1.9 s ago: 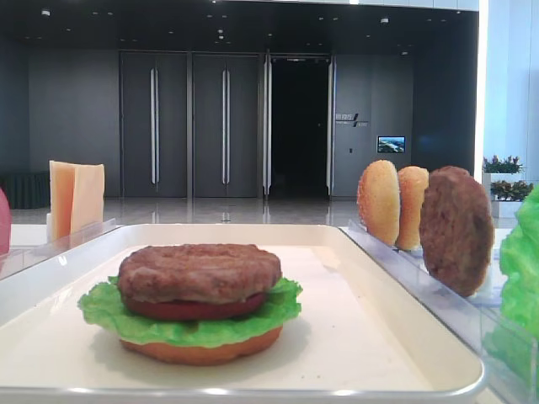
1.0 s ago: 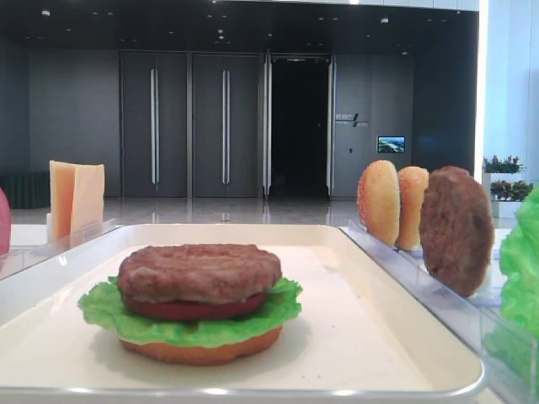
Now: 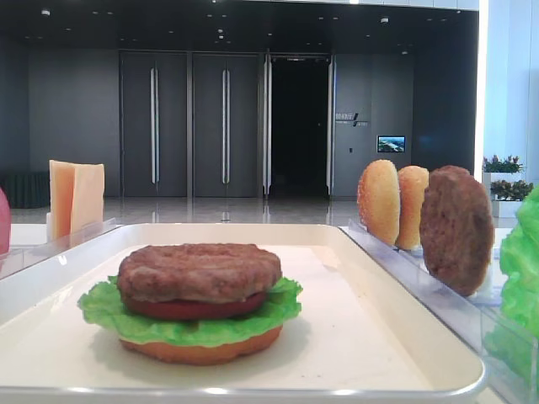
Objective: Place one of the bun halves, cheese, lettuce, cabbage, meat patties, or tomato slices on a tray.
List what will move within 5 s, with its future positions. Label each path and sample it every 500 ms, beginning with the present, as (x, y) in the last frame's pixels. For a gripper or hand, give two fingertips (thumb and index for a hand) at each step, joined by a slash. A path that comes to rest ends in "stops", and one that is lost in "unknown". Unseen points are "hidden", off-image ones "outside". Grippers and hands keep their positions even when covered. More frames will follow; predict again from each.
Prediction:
robot's left gripper: outside outside outside outside outside/(55, 98) (62, 114)/(119, 114) (60, 141)/(116, 142) (75, 154)/(129, 154) (79, 174)/(133, 173) (75, 177)/(129, 178) (75, 185)/(129, 186)

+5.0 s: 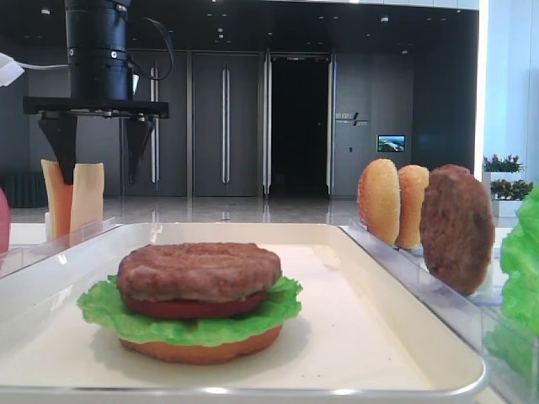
yellow cheese slice: (87, 203) (87, 203) (87, 203) (88, 203) (90, 204) (94, 207) (108, 181) (118, 151) (118, 84) (34, 51) hidden
robot's left gripper: (75, 185)/(129, 186) (78, 174)/(123, 176) (88, 178)/(128, 179) (90, 180)/(124, 181) (98, 180)/(114, 180) (113, 181)/(115, 181) (113, 162)/(114, 162) (119, 119)/(120, 119) (117, 52)/(118, 52) (37, 17)/(39, 16) outside

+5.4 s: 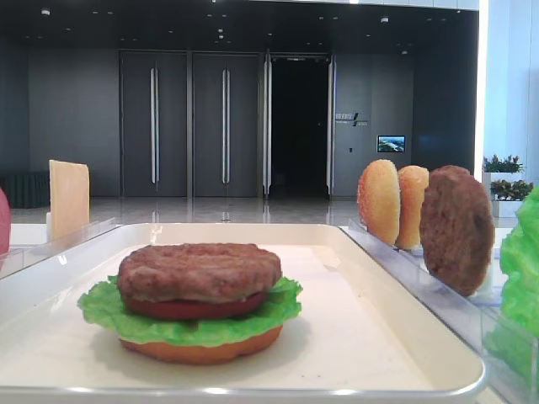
yellow cheese slice: hidden hidden (93, 61) (205, 74) (251, 134) (241, 156) (240, 188) (238, 191) (235, 194) (229, 200) (214, 214)
robot's left gripper: outside outside outside (165, 8)/(167, 5) (221, 78)/(222, 75) (211, 104)/(213, 102) (212, 126)/(214, 124) (213, 124)/(215, 122) (209, 129)/(210, 127) (199, 142)/(201, 140) (185, 158)/(187, 156)

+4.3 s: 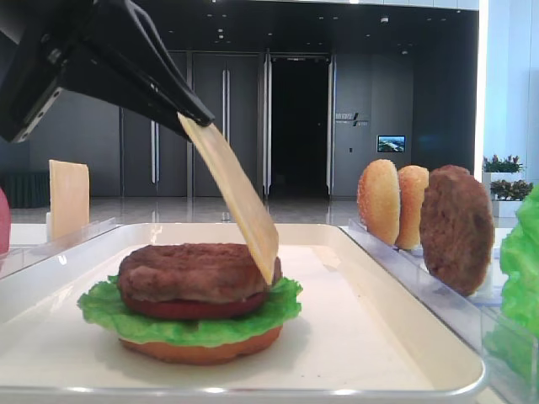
yellow cheese slice: (234, 195) (219, 209) (205, 222) (188, 229) (162, 244) (164, 254) stops
human hand on the left: outside outside outside outside outside (448, 104)/(435, 109) (242, 142)/(233, 149) (101, 196)/(95, 209) (2, 206)/(0, 217) outside outside
human hand on the right: outside outside outside outside outside (385, 135)/(374, 138) outside (265, 199)/(272, 207) outside outside outside
robot's left gripper: (205, 134)/(207, 132) (192, 150)/(194, 148) (165, 177)/(167, 176) (148, 192)/(150, 190) (102, 225)/(129, 206) (74, 243)/(157, 188) (35, 211)/(122, 159) (29, 99)/(107, 66) outside/(48, 70) outside outside

